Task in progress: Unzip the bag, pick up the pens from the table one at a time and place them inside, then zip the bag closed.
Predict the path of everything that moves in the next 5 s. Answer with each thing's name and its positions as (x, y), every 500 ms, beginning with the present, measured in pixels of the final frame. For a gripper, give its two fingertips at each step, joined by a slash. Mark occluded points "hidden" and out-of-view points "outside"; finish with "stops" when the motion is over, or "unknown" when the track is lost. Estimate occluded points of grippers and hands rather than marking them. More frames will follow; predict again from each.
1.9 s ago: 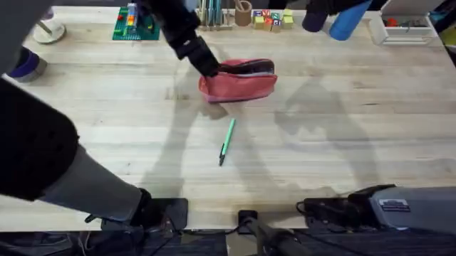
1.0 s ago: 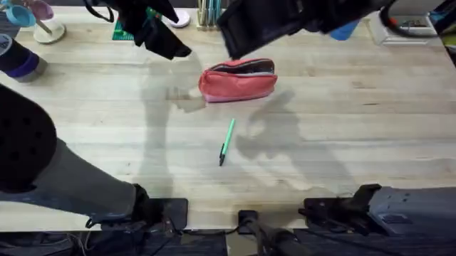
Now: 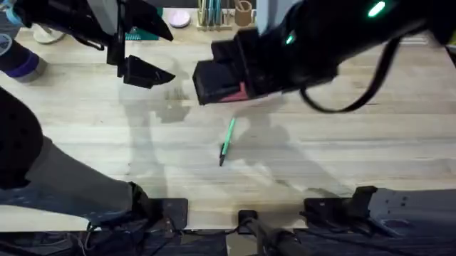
green pen with black cap: (227, 142) (227, 142) (227, 142) (227, 142) (227, 142) (229, 143) (235, 145) (236, 138) (240, 105) (244, 72) (252, 56)
robot's right gripper: (218, 90)/(269, 79) (218, 96)/(264, 108) (208, 111)/(249, 119) (210, 124)/(245, 134) (216, 128)/(248, 139) (220, 132)/(247, 140) (237, 137)/(238, 137) (239, 136)/(240, 136) (255, 108)/(255, 108) (251, 67)/(251, 67) (266, 43)/(266, 43)

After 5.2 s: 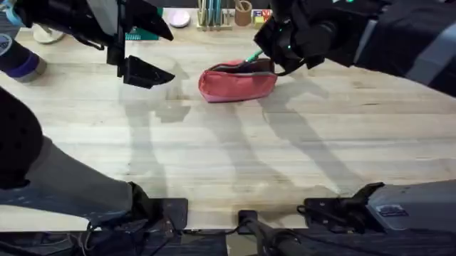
green pen with black cap: (256, 55) (253, 67) (245, 70) (240, 72) stops
robot's left gripper: (173, 39)/(174, 73) (173, 39)/(174, 73) (173, 39)/(174, 73) (173, 39)/(174, 73) (173, 39)/(174, 73) (173, 39)/(174, 73) (173, 38)/(174, 73) (173, 39)/(174, 73) (176, 38)/(177, 73) (171, 29)/(176, 64) (150, 15)/(167, 54)
robot's right gripper: (268, 46)/(268, 46) (264, 62)/(264, 62) (254, 70)/(254, 70) (246, 70)/(246, 70) (237, 53)/(249, 84) (235, 53)/(248, 83) (227, 23)/(255, 50) (231, 23)/(272, 31) (232, 27)/(272, 27) (235, 27)/(275, 24) (240, 21)/(281, 19)

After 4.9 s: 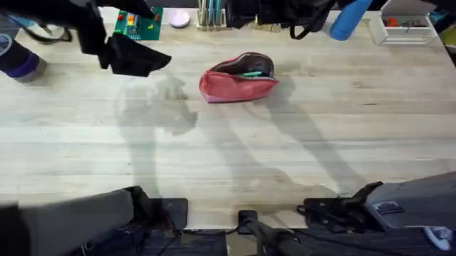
robot's left gripper: (156, 18)/(171, 55) (147, 35)/(168, 77) (177, 70)/(192, 102) (184, 87)/(198, 116) (176, 84)/(191, 111) stops
robot's right gripper: (241, 23)/(281, 21) (239, 18)/(280, 16) (239, 18)/(280, 16) (240, 20)/(280, 18) (234, 31)/(274, 27) (198, 52)/(242, 50) (190, 55)/(235, 67) (189, 65)/(231, 76) (188, 73)/(228, 82) (185, 76)/(222, 85) (184, 76)/(217, 85)

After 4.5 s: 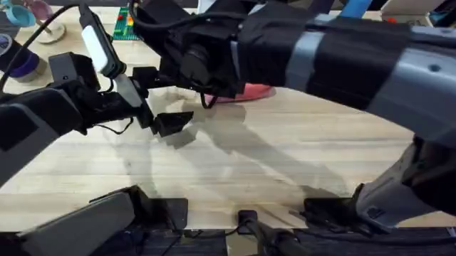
robot's left gripper: (176, 84)/(192, 111) (176, 84)/(192, 111) (176, 84)/(192, 111) (176, 84)/(192, 111) (176, 84)/(192, 111) (176, 84)/(192, 111) (176, 84)/(192, 111) (176, 84)/(192, 110) (174, 76)/(190, 104) (177, 62)/(192, 88) (200, 62)/(210, 86)
robot's right gripper: (185, 76)/(222, 85) (184, 76)/(217, 85) (188, 73)/(213, 81) (195, 78)/(208, 81) (199, 77)/(207, 80) (203, 79)/(203, 79) (202, 74)/(202, 74) (206, 61)/(206, 61) stops

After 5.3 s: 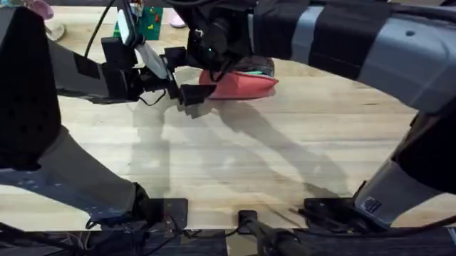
robot's left gripper: (204, 62)/(214, 84) (208, 70)/(211, 75) (209, 73)/(209, 73) (209, 73)/(209, 73) (209, 73)/(209, 73) (210, 73)/(210, 73) (211, 74)/(211, 74) (211, 74)/(211, 74) (211, 74)/(211, 74) (208, 69)/(213, 78) (203, 59)/(215, 81)
robot's right gripper: (204, 62)/(204, 62) (204, 62)/(204, 62) (204, 62)/(204, 62) (221, 58)/(221, 58) (249, 58)/(249, 58) (282, 54)/(282, 54) (300, 62)/(300, 62) (300, 74)/(300, 74) (291, 46)/(310, 47) (276, 49)/(312, 47) (276, 49)/(312, 47)

